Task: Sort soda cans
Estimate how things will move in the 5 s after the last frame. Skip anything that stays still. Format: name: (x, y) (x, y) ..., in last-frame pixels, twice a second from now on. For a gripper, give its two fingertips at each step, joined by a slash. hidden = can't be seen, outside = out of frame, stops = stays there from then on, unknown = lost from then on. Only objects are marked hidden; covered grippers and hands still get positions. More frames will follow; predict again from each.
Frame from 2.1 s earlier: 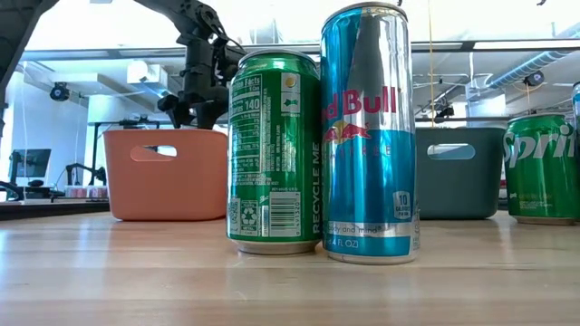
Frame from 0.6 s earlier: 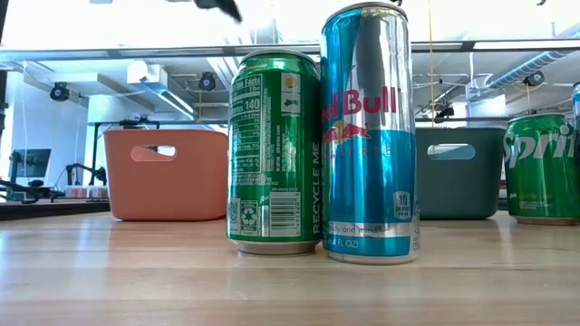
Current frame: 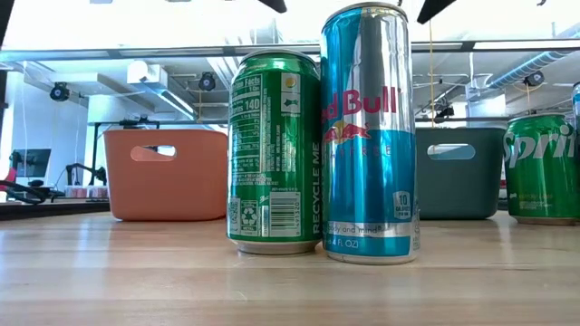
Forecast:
white Celsius can: hidden hidden hidden hidden hidden hidden (328, 83) (271, 71) (223, 80) (207, 126) (210, 155)
left gripper: (285, 13)/(313, 0) (302, 41)/(353, 2) (313, 46)/(369, 9) (326, 61)/(384, 26) (330, 87)/(383, 63) (332, 94)/(376, 76) (310, 47)/(353, 29) (253, 34)/(291, 30) (204, 50)/(240, 53) (187, 102)/(224, 101) (192, 127)/(231, 127)
right gripper: (419, 23)/(420, 0) (412, 22)/(414, 0) (413, 22)/(415, 0) (414, 23)/(416, 0) (415, 23)/(417, 0) (416, 24)/(418, 0) (414, 17)/(416, 0) (414, 16)/(415, 0) (411, 14)/(413, 0) (405, 12)/(407, 0) (397, 10)/(399, 0)

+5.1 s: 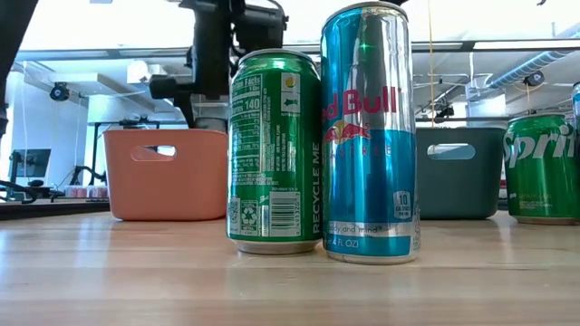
white Celsius can: (578, 152) (578, 152) (578, 152) (578, 152) (578, 152) (578, 152) (578, 152) (568, 136) (542, 95) hidden hidden
left gripper: (194, 134)/(233, 134) (194, 136)/(235, 136) (192, 134)/(237, 134) (217, 62)/(258, 51) outside outside outside outside outside outside outside
right gripper: (395, 9)/(397, 0) (397, 10)/(399, 0) (399, 11)/(401, 0) (426, 24)/(430, 0) (519, 34)/(516, 4) (540, 51)/(578, 63) (564, 77)/(578, 85) (565, 74)/(575, 76) (532, 29)/(562, 22) (422, 34)/(454, 24) (320, 77)/(342, 70)

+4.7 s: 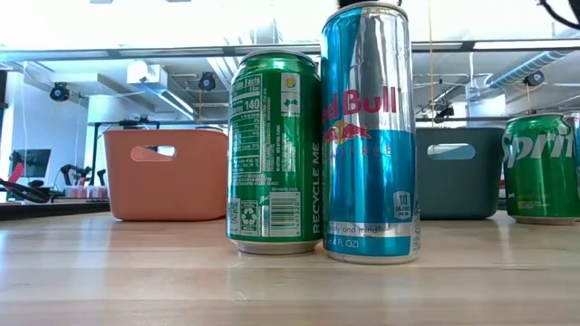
white Celsius can: hidden hidden hidden hidden hidden hidden hidden hidden (228, 62) (196, 62) (172, 122)
left gripper: outside outside outside outside (251, 58)/(280, 28) (244, 78)/(275, 63) (244, 92)/(274, 81) (237, 63)/(265, 56) (213, 20)/(242, 17) (180, 26)/(210, 29) (162, 85)/(189, 91)
right gripper: (358, 50)/(385, 41) (295, 95)/(313, 89) (299, 50)/(318, 39) (332, 9)/(353, 0) (359, 7)/(373, 0) outside outside outside outside outside outside

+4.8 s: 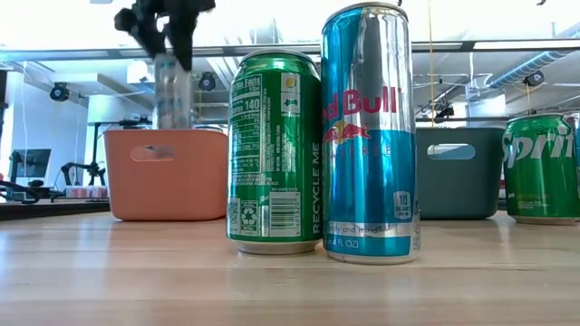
white Celsius can: (172, 104) (173, 148) (169, 165) stops
left gripper: (160, 66)/(188, 72) (164, 112)/(191, 118) (158, 128)/(186, 135) (163, 124)/(191, 129) (182, 86)/(203, 84) (212, 13)/(222, 0) outside outside outside outside outside

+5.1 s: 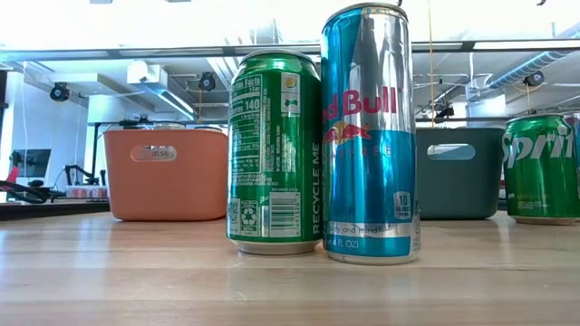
white Celsius can: hidden hidden (525, 62) (457, 94) (428, 122) hidden hidden hidden hidden hidden hidden
left gripper: outside outside outside outside outside (183, 40)/(205, 0) (203, 25)/(224, 0) (223, 9)/(242, 0) (236, 0)/(254, 0) outside (324, 45)/(364, 14)
right gripper: outside outside outside (444, 46)/(477, 53) (400, 79)/(438, 86) (337, 89)/(379, 89) outside outside outside outside (475, 33)/(478, 4)

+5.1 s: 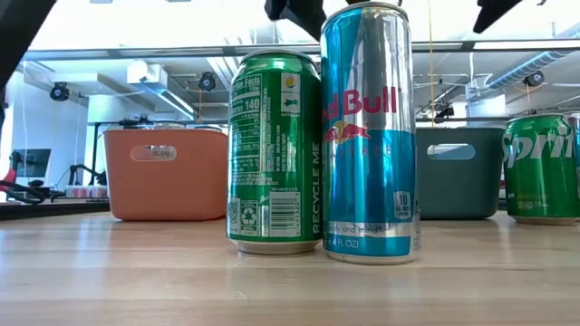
white Celsius can: hidden hidden hidden hidden hidden (289, 71) (216, 73) (186, 118) (185, 144) (187, 151) (188, 151)
left gripper: (324, 45)/(364, 14) (320, 76)/(362, 53) (316, 96)/(359, 80) (314, 97)/(355, 84) (305, 77)/(345, 68) (269, 24)/(308, 22) (198, 34)/(237, 37) (166, 89)/(207, 93) (164, 116)/(205, 119) (168, 123)/(207, 124) (169, 124)/(208, 124)
right gripper: (475, 33)/(478, 4) (477, 34)/(485, 4) (478, 35)/(489, 4) (477, 35)/(487, 4) (475, 31)/(483, 3) (471, 25)/(478, 0) (466, 25)/(474, 0) stops

